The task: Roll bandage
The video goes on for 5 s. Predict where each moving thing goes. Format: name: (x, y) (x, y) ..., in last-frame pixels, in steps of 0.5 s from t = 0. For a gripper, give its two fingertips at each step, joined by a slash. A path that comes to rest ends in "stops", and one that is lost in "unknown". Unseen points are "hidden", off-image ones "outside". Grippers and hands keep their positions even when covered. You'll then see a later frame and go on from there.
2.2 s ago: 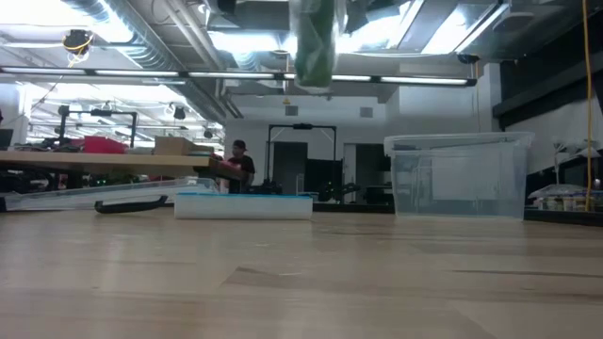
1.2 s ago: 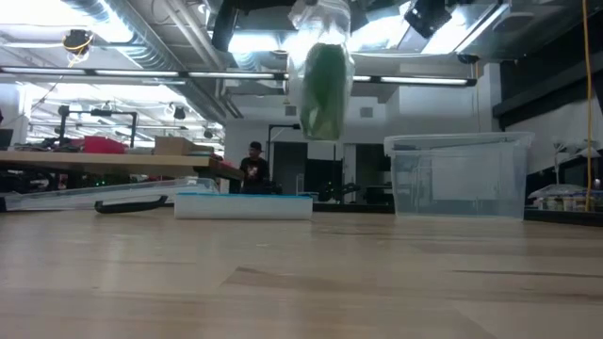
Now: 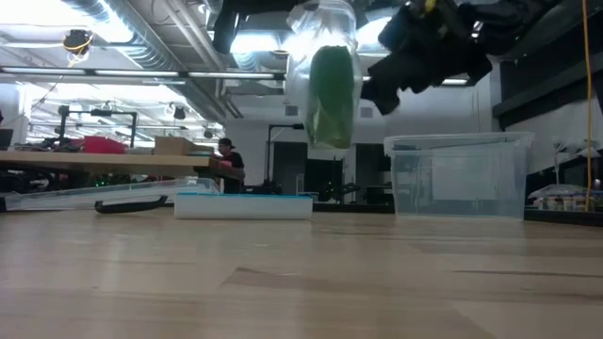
clear zip bag with green bandage roll: (325, 74) (326, 76) (334, 68) (328, 66) (314, 70) (314, 69) (324, 71) (323, 72) (315, 82) (344, 78) (361, 70)
robot's left gripper: (319, 3)/(319, 3) (319, 4)/(319, 4) outside outside outside outside outside outside outside outside (300, 36)/(311, 24)
robot's right gripper: (369, 73)/(354, 94) (347, 70)/(336, 79) (359, 61)/(341, 73) (366, 71)/(347, 84) (370, 41)/(347, 62) (367, 21)/(344, 47) outside/(332, 24) (338, 18)/(337, 19) (341, 58)/(341, 58) (365, 36)/(365, 37) (382, 19)/(382, 19)

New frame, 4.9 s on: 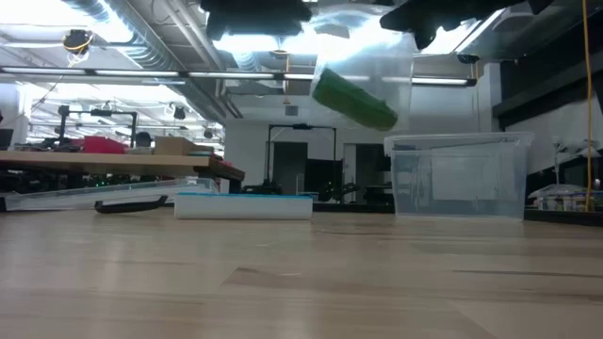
clear zip bag with green bandage roll: (361, 71) (364, 69) (352, 65) (354, 64) (356, 63) (358, 63) (359, 63) (360, 63) (352, 82) (345, 101) (337, 121)
robot's left gripper: (301, 30)/(311, 17) (306, 36)/(317, 21) (314, 25)/(325, 11) (306, 44)/(317, 29) (306, 45)/(317, 30) (308, 47)/(319, 34) (314, 30)/(320, 23) (319, 25)/(319, 25) (317, 26)/(317, 26) (309, 45)/(309, 45) (312, 66)/(312, 66)
robot's right gripper: (380, 23)/(380, 23) (382, 19)/(382, 19) (379, 13)/(379, 14) (374, 16)/(374, 16) (376, 12)/(375, 13) (379, 5)/(379, 6) (380, 7)/(380, 8) (379, 6)/(379, 7) outside/(376, 4) outside/(355, 7) outside/(304, 4)

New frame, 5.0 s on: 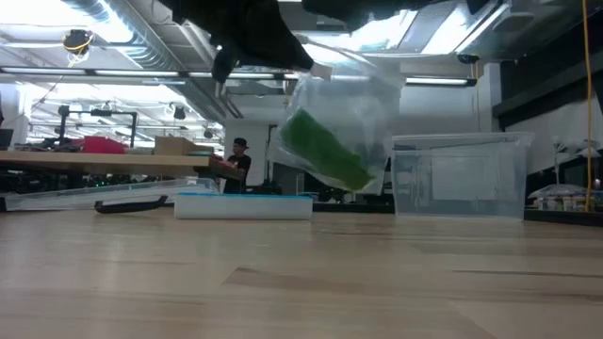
clear zip bag with green bandage roll: (337, 121) (338, 122) (336, 124) (339, 125) (331, 131) (316, 140) (304, 145) (291, 146) (301, 130) (308, 92) (297, 55)
robot's left gripper: (312, 66)/(312, 66) (314, 68)/(314, 68) (312, 70)/(312, 70) (311, 72)/(311, 72) (311, 70)/(311, 70) (311, 71)/(311, 71) (312, 69)/(312, 69) (313, 60)/(313, 60) (325, 33)/(325, 33) (326, 10)/(326, 10) outside
robot's right gripper: outside/(304, 4) (302, 49)/(297, 52) (302, 48)/(297, 52) (304, 43)/(298, 46) (302, 46)/(300, 46) (308, 65)/(307, 65) (315, 76)/(313, 76) (320, 89)/(319, 88) stops

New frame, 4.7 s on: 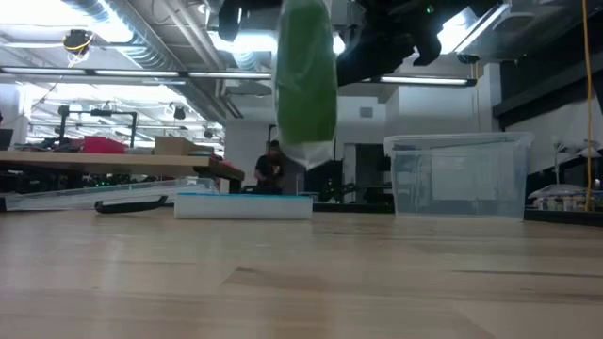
clear zip bag with green bandage roll: (306, 73) (292, 43) (281, 23) (285, 44) (290, 66) (306, 89) (355, 71) (395, 80) (411, 110) (413, 132) (410, 132)
robot's left gripper: outside outside outside outside outside (314, 28)/(314, 28) (353, 17)/(353, 17) (400, 14)/(400, 14) (410, 68)/(410, 68) (408, 90)/(414, 85) (401, 74)/(411, 62)
robot's right gripper: (322, 91)/(320, 90) (322, 91)/(321, 91) (318, 85)/(316, 84) (315, 64)/(315, 61) (341, 36)/(340, 36) outside (454, 15)/(453, 19) (464, 61)/(467, 58) (465, 67)/(467, 63) stops

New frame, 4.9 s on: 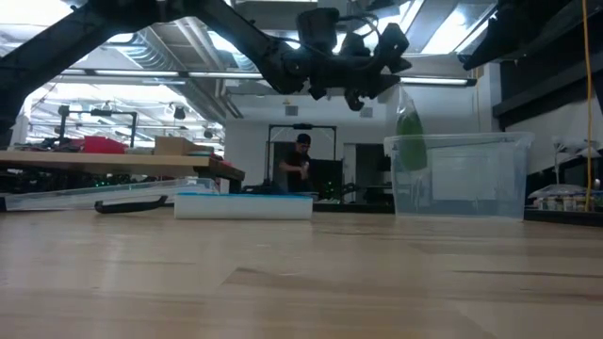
clear zip bag with green bandage roll: (410, 132) (410, 132) (413, 142) (424, 177) (431, 196) stops
robot's left gripper: (402, 76)/(411, 64) (403, 82)/(413, 73) (397, 108)/(408, 99) (407, 100)/(418, 92) (371, 41)/(380, 35) (246, 65)/(251, 60) (167, 86)/(168, 85) (148, 129)/(148, 136) (135, 173)/(138, 184) (144, 182)/(150, 193) (150, 184)/(157, 195)

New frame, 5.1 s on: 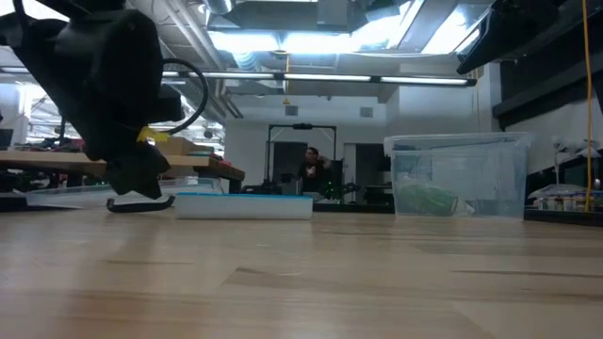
clear lid with black handle: (125, 195) (125, 195) (125, 195) (125, 195) (125, 195) (125, 195) (127, 194) (133, 193) (138, 191) (166, 179) (198, 148)
robot's left gripper: (151, 184)/(159, 196) (167, 188)/(174, 198) (173, 178)/(178, 190) (181, 164)/(182, 179) (178, 176)/(177, 190) (176, 181)/(174, 196) (165, 186)/(163, 201) (167, 187)/(167, 198) (170, 190)/(171, 193) (207, 165)/(209, 167) (231, 120)/(233, 121)
robot's right gripper: (461, 71)/(459, 72) (461, 71)/(459, 72) (462, 71)/(459, 72) (462, 71)/(459, 72) (462, 71)/(459, 72) (462, 71)/(459, 72) (462, 71)/(459, 72) (462, 71)/(459, 72) (462, 71)/(459, 72) (462, 71)/(459, 72) (452, 62)/(450, 64)

